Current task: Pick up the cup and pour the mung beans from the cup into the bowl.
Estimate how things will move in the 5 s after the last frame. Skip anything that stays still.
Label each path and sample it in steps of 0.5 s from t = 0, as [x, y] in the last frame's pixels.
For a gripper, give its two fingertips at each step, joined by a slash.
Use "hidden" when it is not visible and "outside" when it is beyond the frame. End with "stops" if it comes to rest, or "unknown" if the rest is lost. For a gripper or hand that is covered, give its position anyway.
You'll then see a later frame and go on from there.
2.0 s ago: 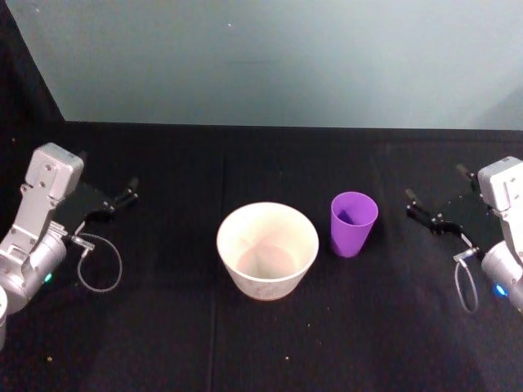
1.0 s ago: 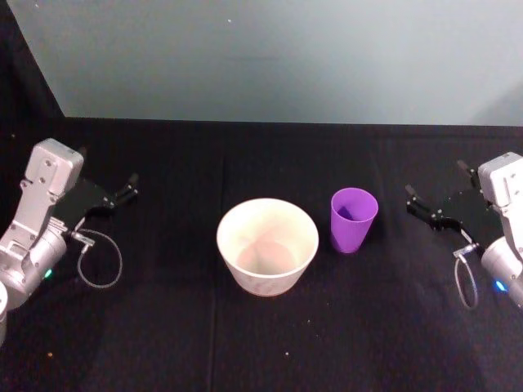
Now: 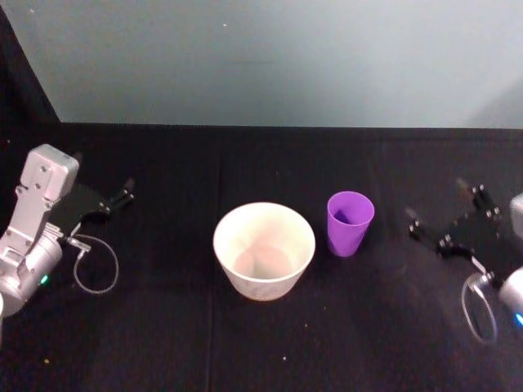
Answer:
purple plastic cup: [351, 221] [351, 221] [351, 221] [348, 217] [349, 215] [354, 207] [365, 190] [373, 175] [379, 161] [385, 147] [387, 140]
robot's right gripper: [409, 210]/[457, 182] [382, 245]/[423, 215] [345, 236]/[382, 209] [328, 219]/[364, 194] [324, 217]/[361, 192] [328, 214]/[357, 194] [337, 196]/[367, 175] [356, 152]/[388, 129] [358, 136]/[391, 112] stops

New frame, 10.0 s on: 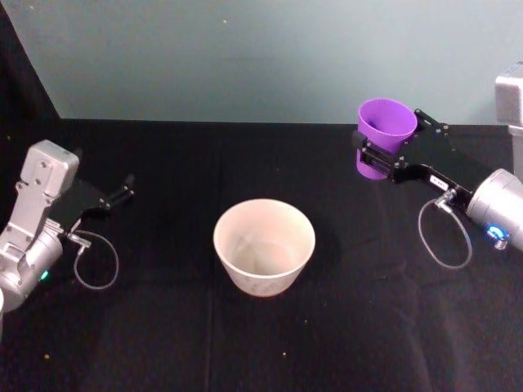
purple plastic cup: [384, 136] [387, 139] [388, 141] [388, 141] [386, 140] [385, 139] [378, 132] [340, 130] [322, 144] [320, 161] [320, 178]
robot's right gripper: [358, 137]/[391, 113] [358, 137]/[391, 113] [358, 137]/[391, 113] [358, 137]/[391, 113] [358, 137]/[391, 113] [358, 137]/[391, 113] [352, 134]/[385, 109] [318, 137]/[346, 106] [310, 166]/[324, 126] [308, 179]/[313, 137] [304, 198]/[303, 159]

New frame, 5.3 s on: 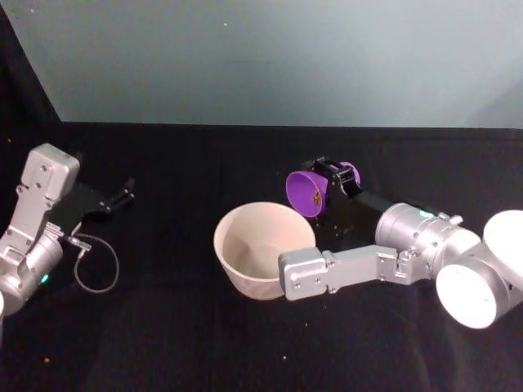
purple plastic cup: [320, 189] [318, 187] [316, 185] [314, 183] [314, 176] [323, 166] [340, 161] [355, 166] [363, 177] [360, 186] [356, 197]
green mung beans: [318, 197] [309, 203] [301, 209] [288, 223] [265, 251] [263, 257] stops
robot's right gripper: [307, 205]/[304, 167] [309, 206]/[300, 171] [306, 207]/[294, 175] [305, 203]/[290, 174] [306, 194]/[287, 170] [312, 185]/[288, 165] [327, 170]/[322, 137] [339, 169]/[365, 133] [336, 184]/[360, 158] [336, 188]/[360, 163] [330, 199]/[354, 172]

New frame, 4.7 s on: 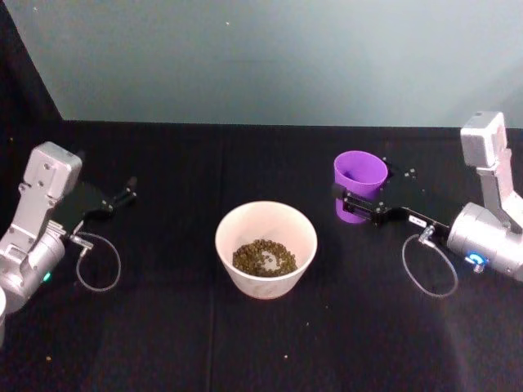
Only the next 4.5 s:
purple plastic cup: [359, 185] [355, 206] [353, 225] [353, 229] stops
robot's right gripper: [334, 187]/[358, 161] [333, 215]/[355, 187] [332, 233]/[352, 205] [333, 233]/[353, 207] [330, 238]/[357, 203] [347, 204]/[380, 168] [398, 177]/[447, 156] [413, 186]/[463, 172] stops

